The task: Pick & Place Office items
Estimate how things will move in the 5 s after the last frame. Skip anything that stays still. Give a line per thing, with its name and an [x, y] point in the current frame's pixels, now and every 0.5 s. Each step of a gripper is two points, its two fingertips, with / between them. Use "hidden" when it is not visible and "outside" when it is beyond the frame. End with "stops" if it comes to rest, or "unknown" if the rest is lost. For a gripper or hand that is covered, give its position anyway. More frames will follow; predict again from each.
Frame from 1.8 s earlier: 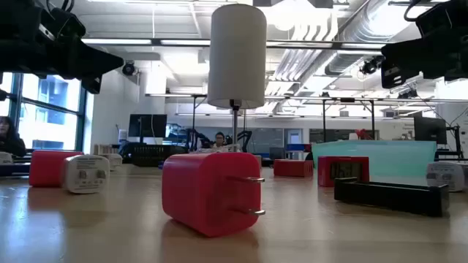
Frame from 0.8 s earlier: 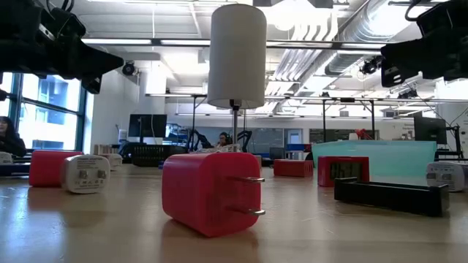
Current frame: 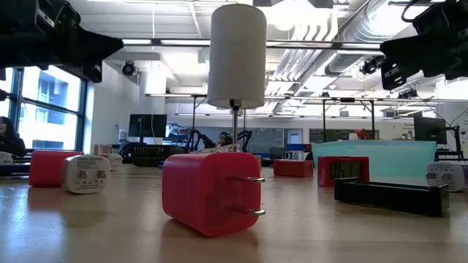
robot's right gripper: [381, 48]/[381, 48] [359, 72]/[359, 72] [334, 67]/[331, 78] [314, 63]/[312, 85] [300, 113]/[302, 126] [288, 137]/[296, 143] [287, 141]/[296, 149] [287, 142]/[294, 145] [286, 171]/[296, 171] [295, 179]/[303, 176] [300, 180]/[305, 177]

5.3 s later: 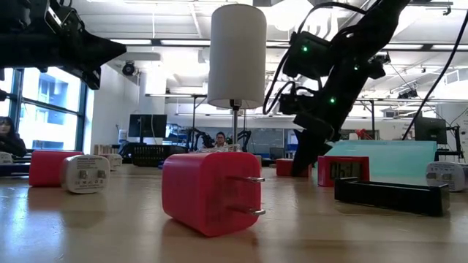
small red box: [294, 167] [307, 114] [322, 77] [349, 80] [354, 91] [347, 109] [343, 127] [347, 137] hidden hidden hidden
robot's right gripper: [300, 177]/[304, 174] [308, 111]/[312, 109] [325, 83]/[332, 81] [358, 86]/[365, 80] [359, 89]/[368, 84] [350, 102]/[363, 99] [338, 132]/[351, 132] [338, 145]/[351, 146] [334, 161]/[348, 161] [332, 161]/[347, 161] [329, 145]/[343, 147]

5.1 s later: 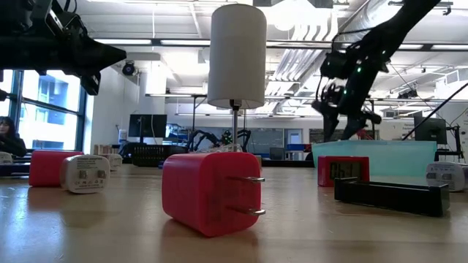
robot's left gripper: [125, 59]/[125, 59] [125, 59]/[125, 59] [118, 53]/[115, 50] [123, 62]/[110, 45] [128, 85]/[118, 75] [91, 87]/[78, 82] [82, 103]/[69, 99] [98, 94]/[89, 85] [92, 97]/[80, 85] [61, 102]/[45, 81] [19, 113]/[23, 105]
robot's right gripper: [327, 138]/[341, 141] [316, 96]/[327, 103] [307, 82]/[316, 91] [305, 73]/[313, 84] [295, 39]/[300, 54] [281, 61]/[289, 71] [282, 56]/[285, 69] [280, 53]/[283, 66] [278, 49]/[281, 63] [275, 43]/[278, 58] [276, 40]/[278, 56]

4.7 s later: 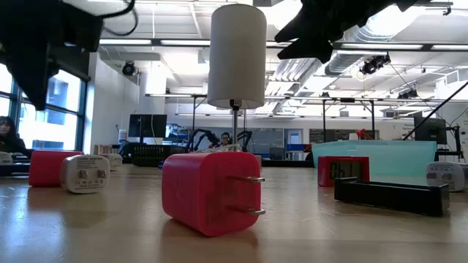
dark blue marker: [12, 169] [12, 169] [12, 169] [12, 169] [12, 169] [12, 169] [12, 169] [12, 169] [12, 169] [12, 169] [23, 163]
robot's left gripper: [37, 109]/[36, 94] [20, 120]/[19, 114] [29, 132]/[13, 133] [19, 152]/[4, 154] [27, 160]/[12, 159] [27, 163]/[11, 166] [17, 162]/[1, 164] [15, 152]/[3, 155] [18, 156]/[12, 162] [10, 171]/[2, 184] [9, 177]/[7, 183]
robot's right gripper: [275, 42]/[278, 57] [277, 40]/[278, 56] [276, 41]/[277, 57] [276, 41]/[277, 57] [276, 41]/[277, 57] [275, 41]/[276, 57] [274, 40]/[276, 56] [274, 41]/[275, 57] [268, 53]/[269, 66] stops

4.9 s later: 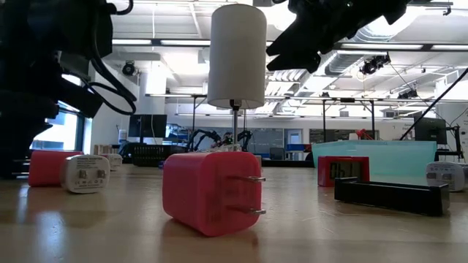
dark blue marker: [12, 169] [66, 137] [113, 113] [134, 117] [154, 122] [156, 140] hidden hidden hidden hidden hidden
robot's left gripper: [1, 177]/outside [50, 160]/[50, 163] [124, 108]/[130, 109] [142, 112]/[151, 112] [153, 120]/[163, 119] [152, 141]/[162, 140] [151, 154]/[161, 153] [152, 155]/[167, 153] [150, 130]/[164, 128] [128, 114]/[138, 113] [120, 113]/[114, 109]
robot's right gripper: [267, 55]/[267, 68] [272, 54]/[270, 69] [279, 48]/[274, 63] [284, 51]/[279, 66] [286, 56]/[280, 68] [286, 56]/[280, 68] [286, 56]/[280, 68] [286, 57]/[280, 68] [286, 57]/[279, 67] [267, 45]/[264, 54] [272, 37]/[268, 50]

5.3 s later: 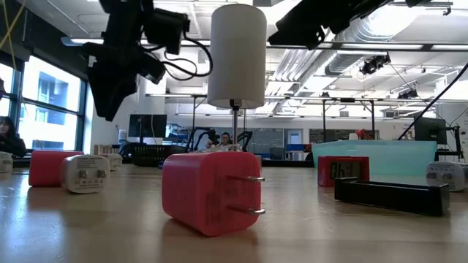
red and white plug adapter: [110, 162] [110, 162] [110, 162] [110, 162] [110, 162] [110, 162] [110, 162] [110, 162] [129, 155] [164, 100] [179, 84]
robot's left gripper: [108, 120]/[102, 117] [113, 128]/[102, 125] [111, 142]/[101, 142] [114, 143]/[106, 141] [111, 145]/[102, 144] [113, 158]/[100, 160] [111, 165]/[97, 169] [114, 165]/[101, 169] [131, 156]/[125, 161] [175, 98]/[173, 107] [181, 80]/[183, 88]
robot's right gripper: [275, 28]/[268, 41] [272, 26]/[266, 40] [283, 13]/[269, 30] [284, 17]/[270, 33] [287, 21]/[272, 37] [287, 21]/[272, 36] [287, 21]/[272, 36] [287, 21]/[272, 36] [274, 23]/[267, 39] [254, 48]/[259, 62] [218, 53]/[227, 68]

